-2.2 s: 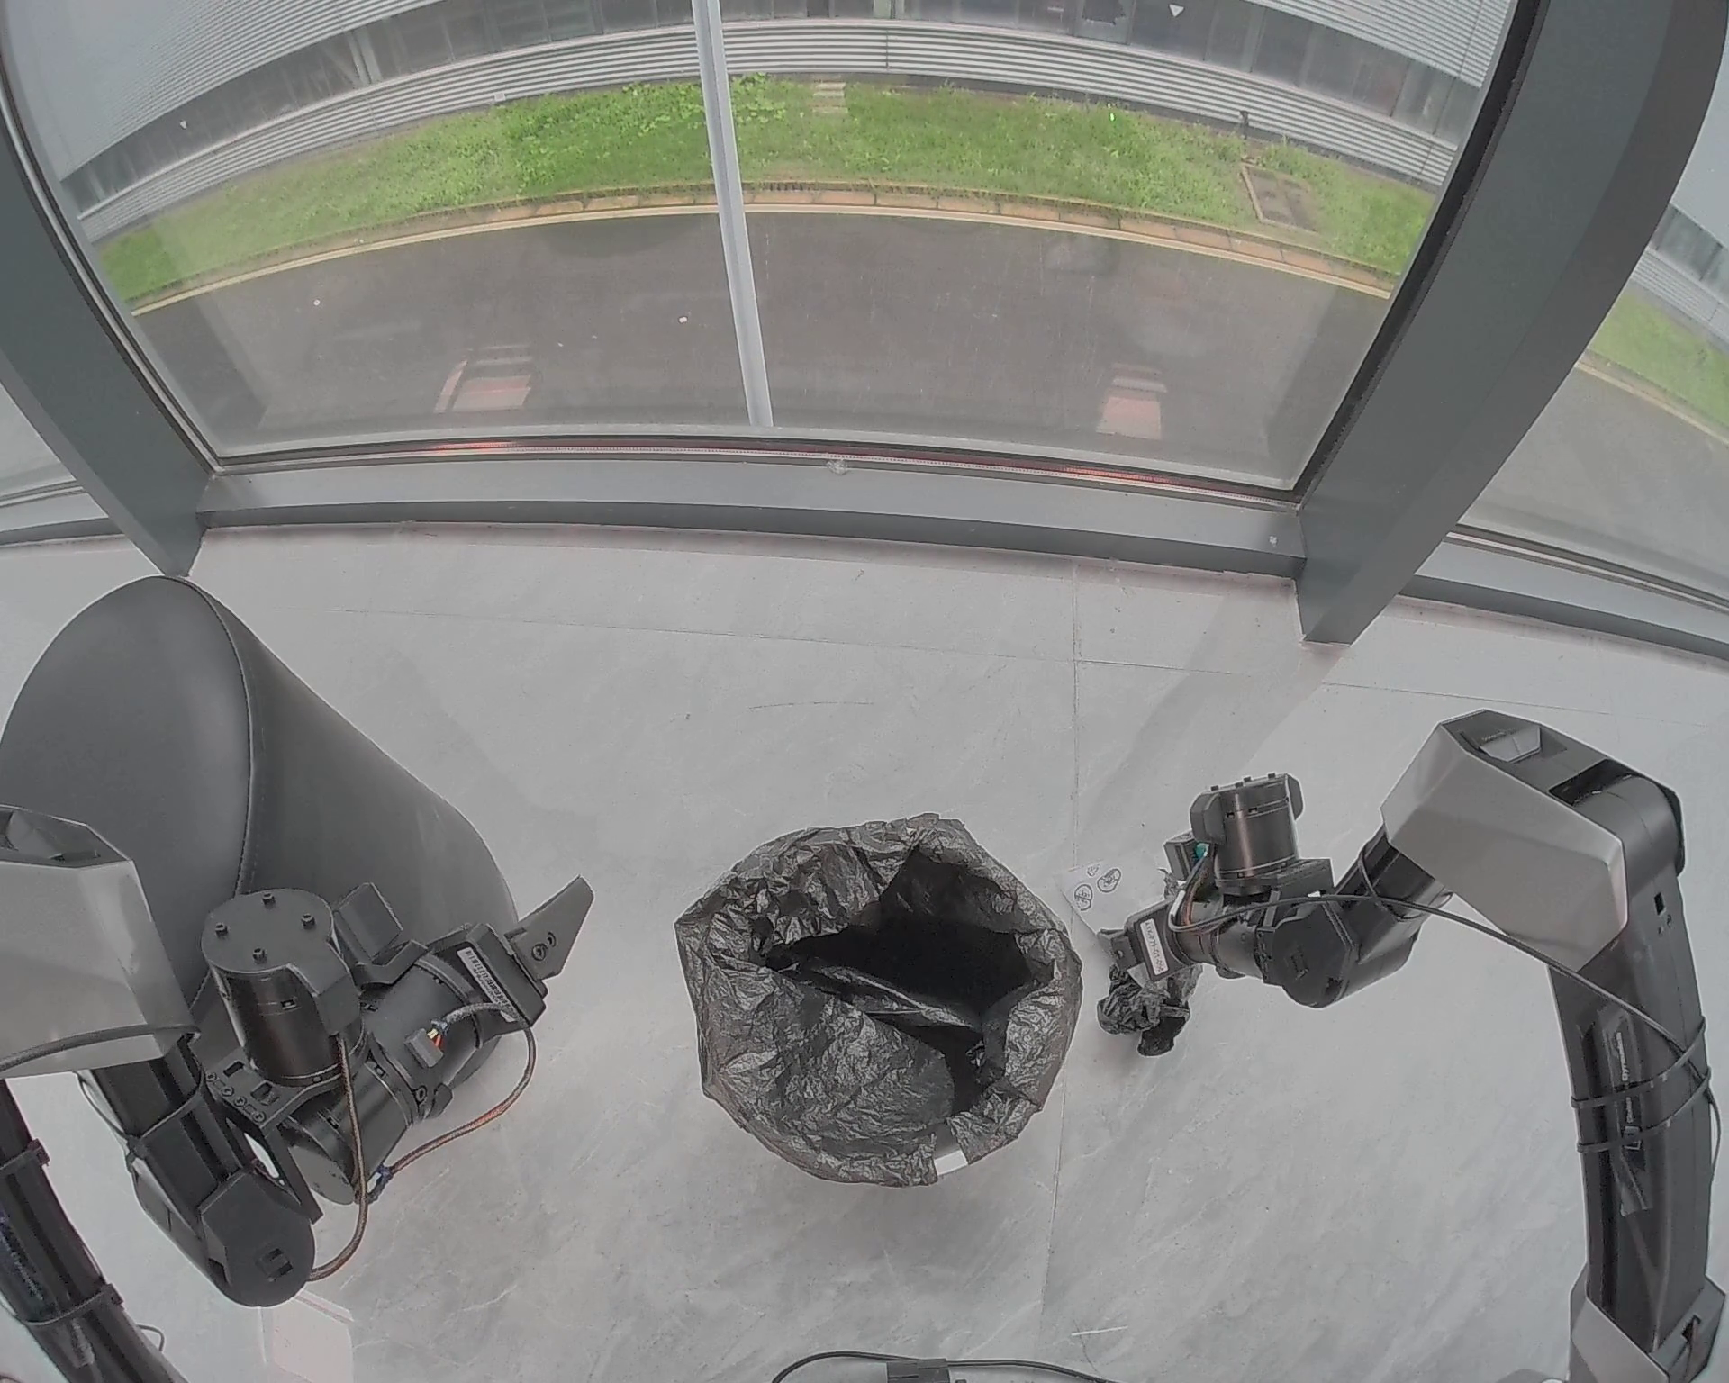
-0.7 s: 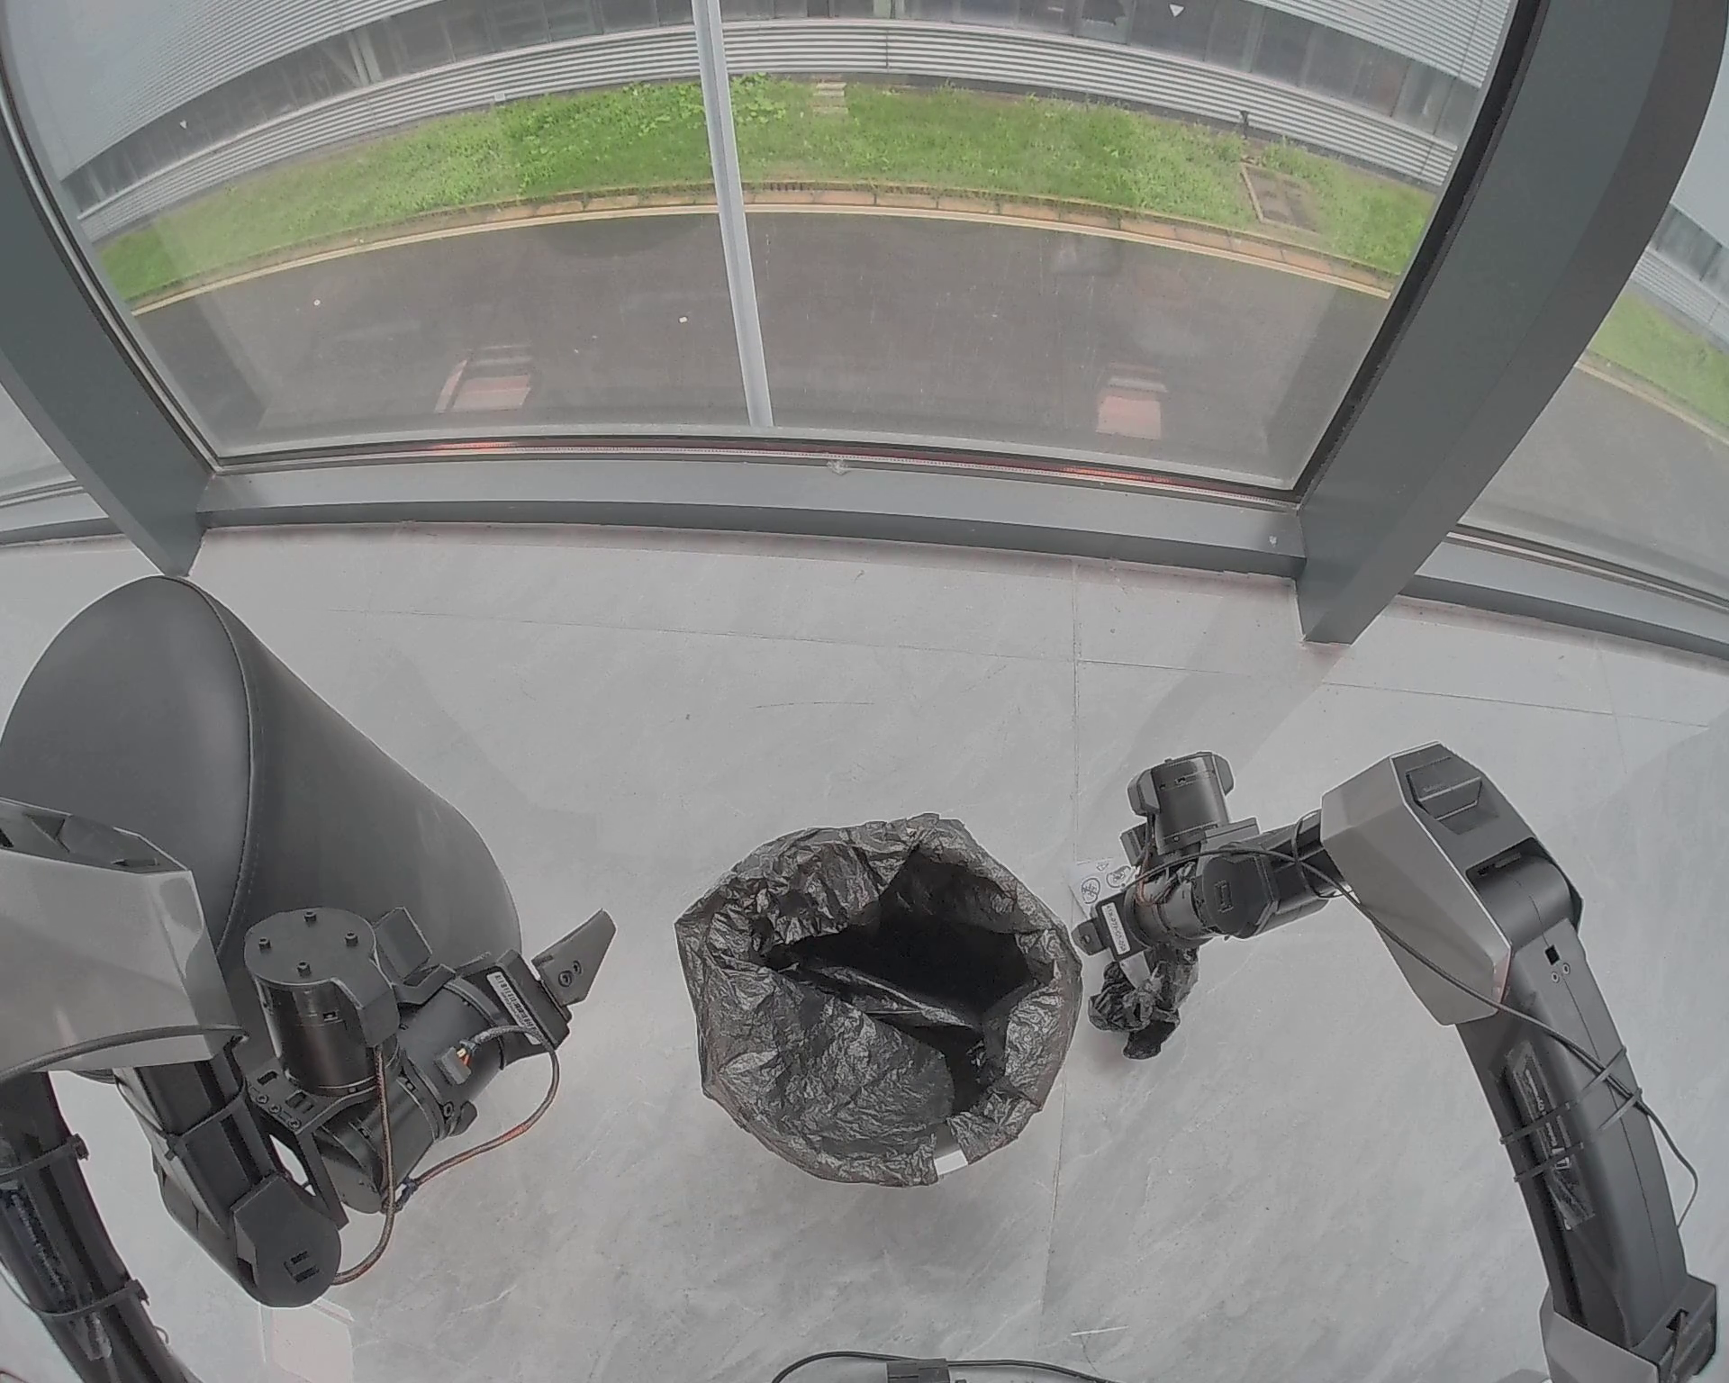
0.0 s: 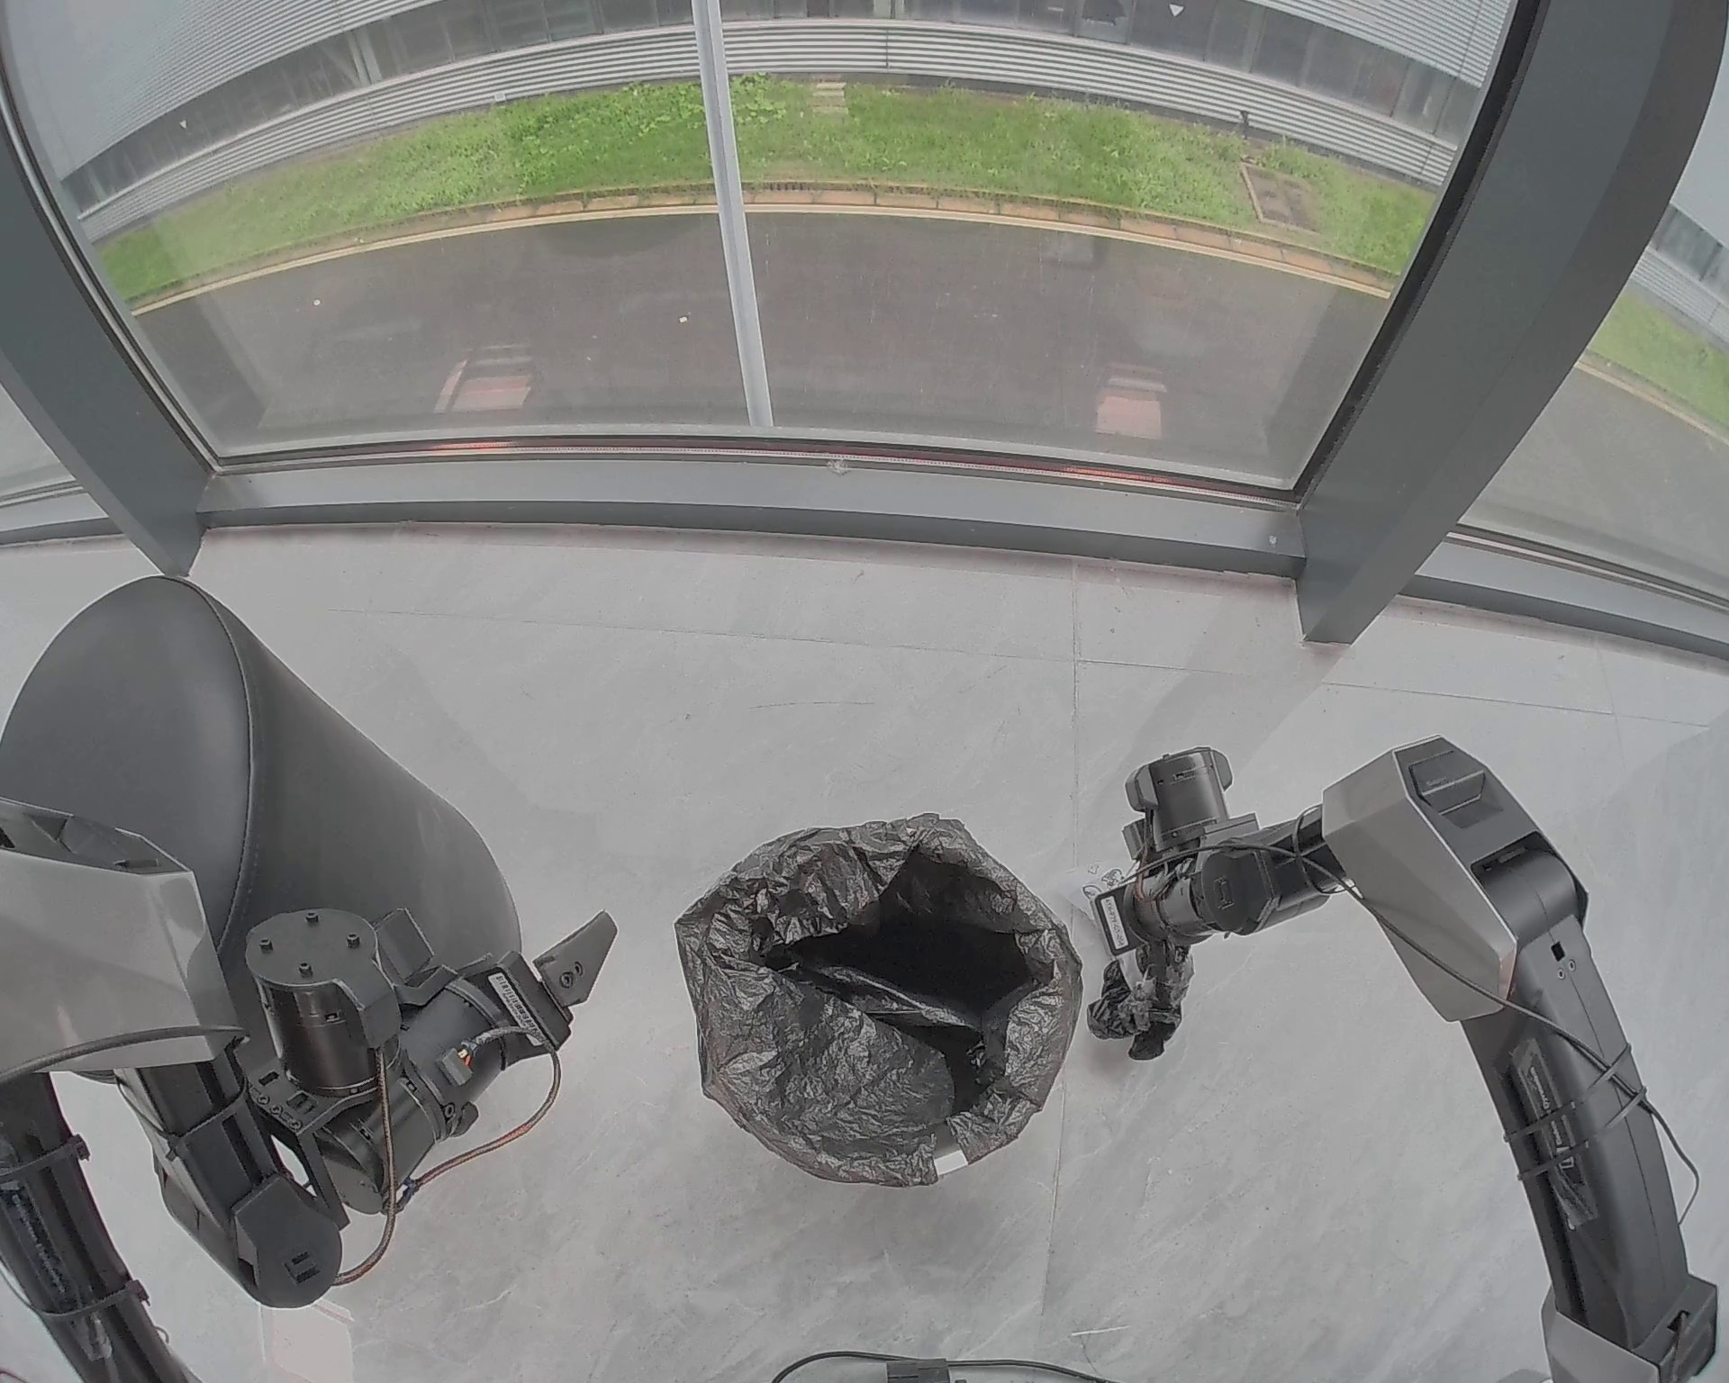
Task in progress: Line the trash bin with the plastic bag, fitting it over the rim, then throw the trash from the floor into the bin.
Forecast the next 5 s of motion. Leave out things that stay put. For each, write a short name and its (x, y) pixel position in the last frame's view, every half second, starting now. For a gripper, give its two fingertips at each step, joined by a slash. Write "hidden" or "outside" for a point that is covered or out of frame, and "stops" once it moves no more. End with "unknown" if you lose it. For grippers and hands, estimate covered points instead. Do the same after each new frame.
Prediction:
crumpled black and white plastic trash: (1132, 962) (1160, 800) (999, 799) (869, 855) (840, 932) (849, 954) (876, 973) (892, 984) (898, 988) stops
robot's right gripper: (1125, 913)/(1132, 911) (1162, 733)/(1171, 730) (1037, 647)/(1051, 642) (871, 803)/(884, 799) (850, 895)/(862, 890) (845, 909)/(867, 901) (775, 919)/(928, 869) (749, 1013)/(888, 940) (795, 984)/(918, 924) (817, 997)/(929, 944) (824, 986)/(943, 931)

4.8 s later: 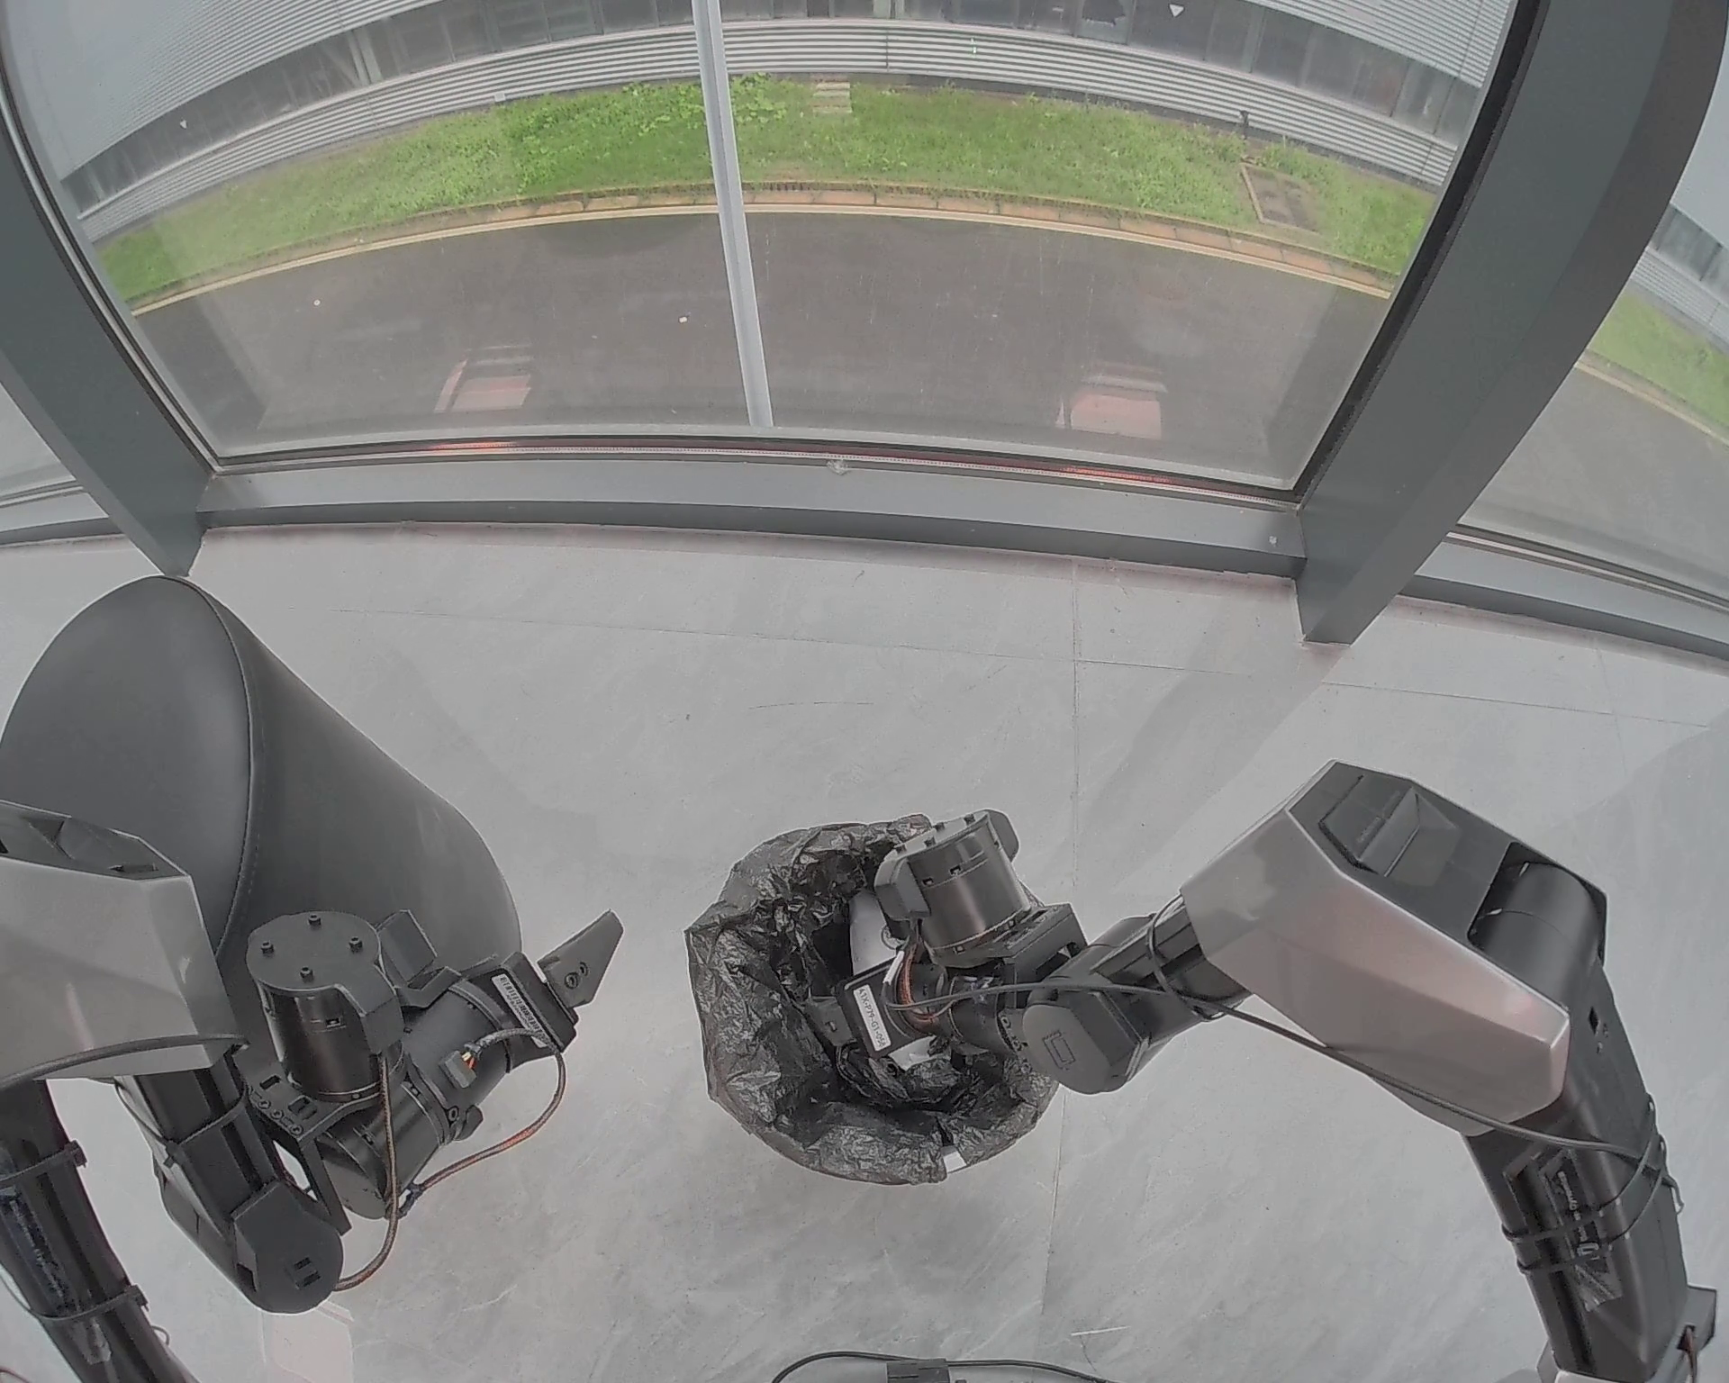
robot's left gripper: (507, 980)/(618, 941) (503, 977)/(617, 944) (405, 920)/(545, 926) (263, 959)/(412, 1003) (89, 1074)/(220, 1131) (27, 1148)/(147, 1188) (66, 1162)/(201, 1237) (80, 1171)/(207, 1241) stops
robot's right gripper: (819, 1002)/(933, 950) (910, 970)/(1050, 899) (1343, 866)/(1485, 797) (1723, 925)/outside outside (1636, 1155)/outside stops

